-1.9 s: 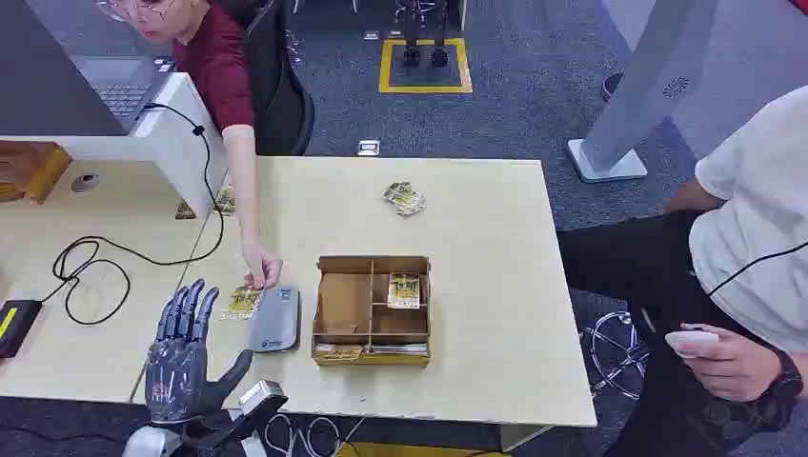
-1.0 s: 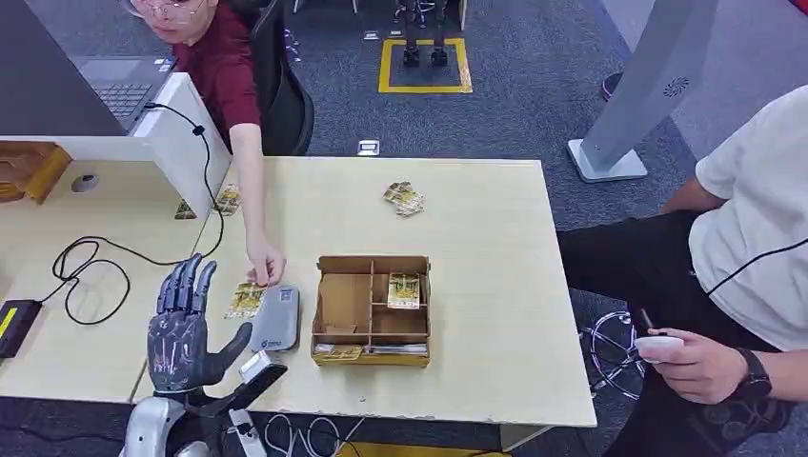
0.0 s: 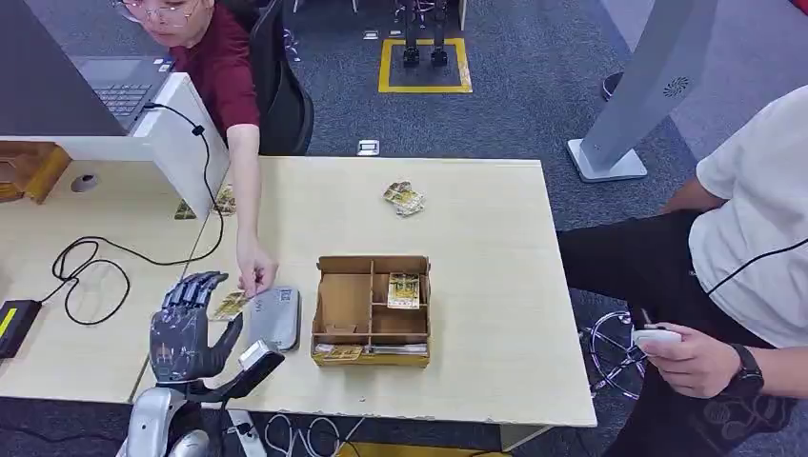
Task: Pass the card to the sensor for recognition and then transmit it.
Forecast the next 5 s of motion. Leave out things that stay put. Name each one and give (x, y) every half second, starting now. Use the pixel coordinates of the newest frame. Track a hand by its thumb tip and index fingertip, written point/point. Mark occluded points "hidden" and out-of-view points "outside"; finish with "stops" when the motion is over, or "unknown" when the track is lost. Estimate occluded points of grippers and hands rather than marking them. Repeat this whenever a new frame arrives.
yellow printed card: (231, 307) (228, 307) (235, 312) (247, 320) (260, 328) (260, 319) (256, 306) (252, 310) (249, 320) (249, 316) (251, 303)
white handheld controller: (658, 340) (675, 334) (680, 331) (676, 330) (672, 328) (649, 335) (622, 343) (612, 352) (608, 361) (617, 341) (635, 300)
robot hand: (240, 314)/(226, 275) (232, 308)/(230, 291) (234, 309)/(233, 299) (243, 314)/(237, 303) (252, 320)/(240, 307) (250, 310)/(241, 300) (246, 297)/(240, 290) (244, 302)/(239, 296) (242, 312)/(238, 305) (241, 308)/(237, 302) (241, 295)/(236, 289)
right hand of person in red: (249, 295)/(259, 292) (248, 285)/(258, 290) (243, 262)/(248, 273) (234, 231)/(232, 245) (226, 199)/(215, 218) (223, 193)/(209, 213) stops
hand of person in white: (648, 326)/(639, 346) (669, 318)/(652, 340) (678, 315)/(655, 338) (677, 316)/(651, 338) (677, 317)/(646, 338) (653, 324)/(625, 347) (623, 334)/(601, 359) (614, 343)/(595, 369) (609, 352)/(594, 379) (619, 329)/(600, 355) (638, 285)/(611, 309)

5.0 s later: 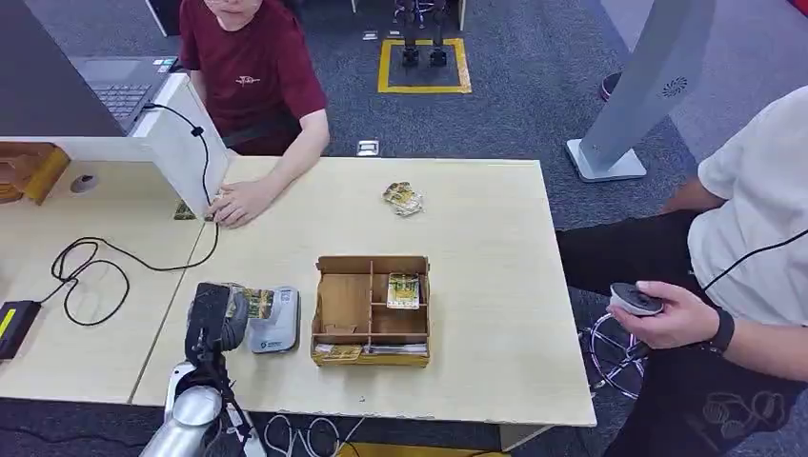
yellow printed card: (251, 303) (238, 252) (229, 229) (232, 221) (247, 143) (230, 122) (220, 118) (217, 115) (218, 117) (224, 122) (230, 127)
white handheld controller: (635, 300) (603, 295) (595, 296) (641, 299) (755, 279) (779, 285) (746, 303) (708, 310) (684, 301) (672, 296) (659, 290)
robot hand: (241, 295)/(236, 289) (229, 248)/(217, 236) (222, 226)/(207, 211) (229, 225)/(210, 202) (249, 254)/(202, 199) (267, 322)/(225, 242) (282, 396)/(263, 326) (297, 444)/(297, 383) (313, 441)/(317, 378) (327, 422)/(332, 360) (342, 404)/(346, 342)
right hand of person in red: (221, 189)/(208, 212) (255, 202)/(259, 218) (257, 215)/(262, 225) (253, 216)/(257, 225) (264, 140)/(259, 134) (245, 120)/(237, 112) (236, 116)/(226, 108) (231, 113)/(219, 105) (230, 115)/(217, 108) (235, 120)/(221, 113) (240, 124)/(226, 118)
left hand of person in red: outside outside outside outside outside outside outside (211, 104)/(207, 113) (210, 108)/(208, 117) (214, 114)/(212, 122) (218, 119)/(216, 128)
hand of person in white: (638, 285)/(611, 309) (601, 280)/(581, 303) (589, 281)/(572, 303) (641, 283)/(615, 304) (744, 265)/(726, 276) (771, 272)/(752, 278) (739, 293)/(724, 300) (702, 301)/(689, 309) (679, 292)/(665, 300) (667, 287)/(652, 294) (654, 281)/(639, 289)

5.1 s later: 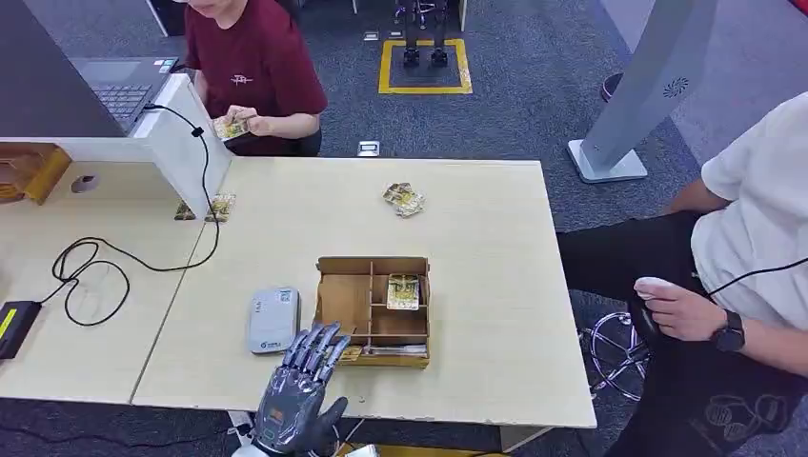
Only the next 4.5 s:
yellow printed card: (231, 128) (229, 125) (229, 125) (229, 128) (239, 148) (230, 192) (225, 204) stops
yellow printed card: (340, 352) (340, 352) (340, 352) (340, 352) (340, 352) (340, 352) (339, 346) (323, 312) (303, 270) (261, 211)
white handheld controller: (656, 289) (647, 292) (640, 294) (635, 294) (631, 293) (632, 293) (633, 293) (690, 266) (761, 232) (672, 266)
robot hand: (345, 400)/(348, 338) (349, 393)/(351, 330) (351, 388)/(351, 325) (350, 383)/(348, 321) (349, 377)/(345, 314) (344, 366)/(344, 315) (337, 349)/(340, 331) (316, 313)/(321, 303) (290, 273)/(297, 263) (246, 212)/(252, 203)
right hand of person in red: (241, 125)/(227, 119) (239, 122)/(226, 115) (239, 123)/(225, 116) (239, 126)/(223, 120) (245, 144)/(236, 148) (241, 184)/(239, 196) (229, 193)/(239, 215) (225, 193)/(238, 216) (225, 193)/(237, 215) (276, 175)/(278, 187)
left hand of person in red: (218, 120)/(217, 129) (220, 113)/(217, 122) (224, 111)/(219, 121) (223, 113)/(219, 124) (230, 134)/(228, 144) (236, 141)/(235, 153) (242, 137)/(243, 151) (244, 136)/(245, 150) (244, 136)/(246, 150) (237, 139)/(240, 153)
hand of person in white: (651, 280)/(636, 288) (642, 283)/(628, 291) (636, 286)/(621, 294) (631, 285)/(616, 294) (628, 284)/(614, 293) (630, 285)/(616, 295) (631, 285)/(616, 295) (691, 258)/(673, 269) (765, 223)/(744, 236) (682, 258)/(658, 273)

